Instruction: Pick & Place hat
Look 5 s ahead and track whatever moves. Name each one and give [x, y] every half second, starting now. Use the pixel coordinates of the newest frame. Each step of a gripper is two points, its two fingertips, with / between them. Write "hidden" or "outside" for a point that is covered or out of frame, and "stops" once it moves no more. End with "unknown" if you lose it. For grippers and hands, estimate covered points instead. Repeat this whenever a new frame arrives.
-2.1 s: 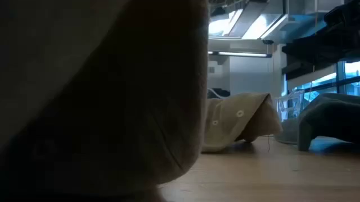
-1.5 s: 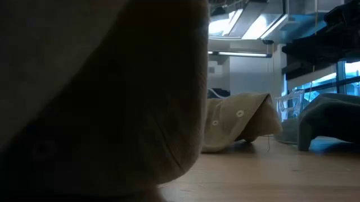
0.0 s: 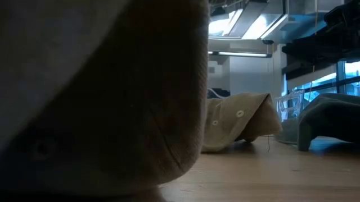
robot's right gripper: [290, 45]/[281, 50] [290, 45]/[281, 50] [290, 45]/[281, 49] outside/[286, 15] outside outside outside outside outside outside outside

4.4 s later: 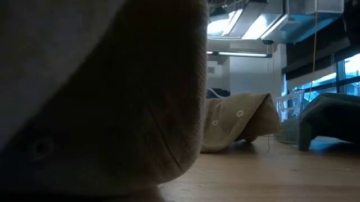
dark green cap: [329, 121] [332, 121] [336, 120] [341, 106] [319, 67] [261, 33] [245, 34] [254, 48] [278, 67] [277, 89] [274, 89]
robot's left gripper: [100, 55]/[102, 49] [100, 56]/[102, 50] [100, 57]/[102, 51] [100, 56]/[102, 50] [100, 56]/[102, 50] [100, 56]/[102, 50] [100, 56]/[102, 51] [98, 58]/[101, 53] [95, 59]/[99, 56] stops
robot's right gripper: outside outside outside outside outside outside outside [259, 13]/[257, 12] [272, 35]/[270, 34] [281, 55]/[278, 54] [280, 56]/[274, 52]

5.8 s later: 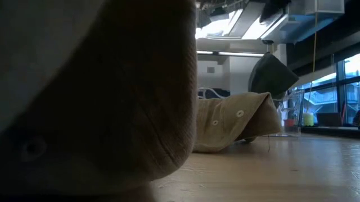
tan corduroy cap: [231, 122] [231, 122] [231, 122] [231, 122] [231, 122] [231, 122] [230, 122] [226, 124] [223, 124] [227, 113] hidden
robot's left gripper: [94, 61]/[98, 58] [97, 59]/[100, 55] [99, 43]/[101, 39] [119, 42]/[117, 38] [131, 25]/[123, 24] [138, 55]/[126, 56] [136, 104]/[126, 111] [142, 105]/[135, 114] [148, 107]/[144, 114] [156, 99]/[156, 99] [160, 19]/[160, 19]
robot's right gripper: [258, 22]/[259, 21] [237, 4]/[238, 12] [235, 10]/[235, 17] [232, 10]/[233, 16] [232, 11]/[233, 16] [233, 8]/[234, 16] stops

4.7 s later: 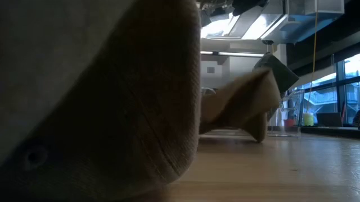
tan corduroy cap: [231, 105] hidden hidden hidden hidden [180, 14] [179, 14] [181, 14] [189, 14] [204, 14] [222, 27]
robot's left gripper: [160, 76]/[160, 76] outside outside outside outside outside outside outside outside outside outside
robot's right gripper: [233, 8]/[234, 16] [231, 5]/[233, 14] outside outside outside outside outside outside outside outside outside

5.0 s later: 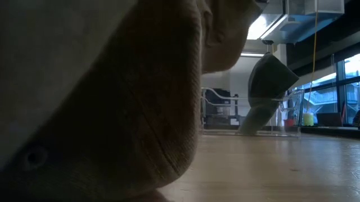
tan corduroy cap: [222, 27] [224, 12] [211, 13] [203, 15] [205, 20] [193, 20] [182, 15] [175, 12] [171, 10] hidden [177, 48]
robot's left gripper: outside outside outside outside outside outside outside outside outside outside [186, 28]/[186, 28]

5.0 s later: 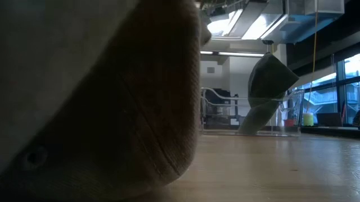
tan corduroy cap: [177, 48] [174, 77] [173, 79] [175, 78] [173, 78] hidden hidden hidden hidden hidden hidden
robot's left gripper: [186, 28]/[186, 28] [191, 52]/[192, 52] [192, 58]/[192, 57] [194, 53]/[195, 49] [194, 53]/[195, 49] [190, 58]/[191, 52] [175, 26]/[177, 17] [162, 16]/[163, 6] stops
robot's right gripper: outside outside outside outside outside outside outside [284, 21]/[285, 24] [286, 62]/[286, 61] [273, 69]/[273, 68] [284, 72]/[284, 72]

